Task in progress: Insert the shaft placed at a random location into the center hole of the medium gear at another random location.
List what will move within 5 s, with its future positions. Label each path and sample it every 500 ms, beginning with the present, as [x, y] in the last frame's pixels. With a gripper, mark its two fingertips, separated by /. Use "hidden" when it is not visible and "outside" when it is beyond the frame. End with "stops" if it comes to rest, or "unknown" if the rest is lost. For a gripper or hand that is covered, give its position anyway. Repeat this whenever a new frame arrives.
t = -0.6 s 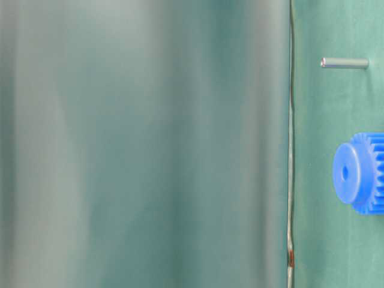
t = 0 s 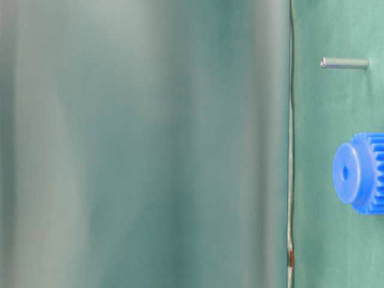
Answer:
metal shaft: [344, 63] [344, 63] [344, 63] [344, 63] [326, 68] [308, 73] [295, 76] [292, 90] [292, 125] [295, 146] [299, 167]
black robot gripper: outside outside outside [335, 74]/[319, 69] [315, 78]/[303, 74] [294, 82]/[287, 79] [279, 85]/[275, 83] [275, 100]/[271, 97] [274, 135]/[270, 132] [276, 156]/[272, 153] [279, 178]/[275, 175]

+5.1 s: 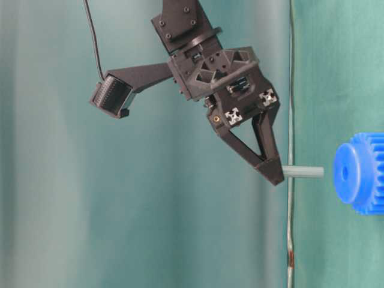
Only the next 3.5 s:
metal shaft: [299, 172] [319, 172] [339, 172] [359, 173] stops
black robot gripper: [279, 182]/[275, 179] [298, 182]/[294, 179] [318, 182]/[313, 179] [337, 182]/[332, 179] [341, 185]/[331, 178] [332, 191]/[313, 178] [293, 193]/[276, 181] [270, 163]/[256, 153]

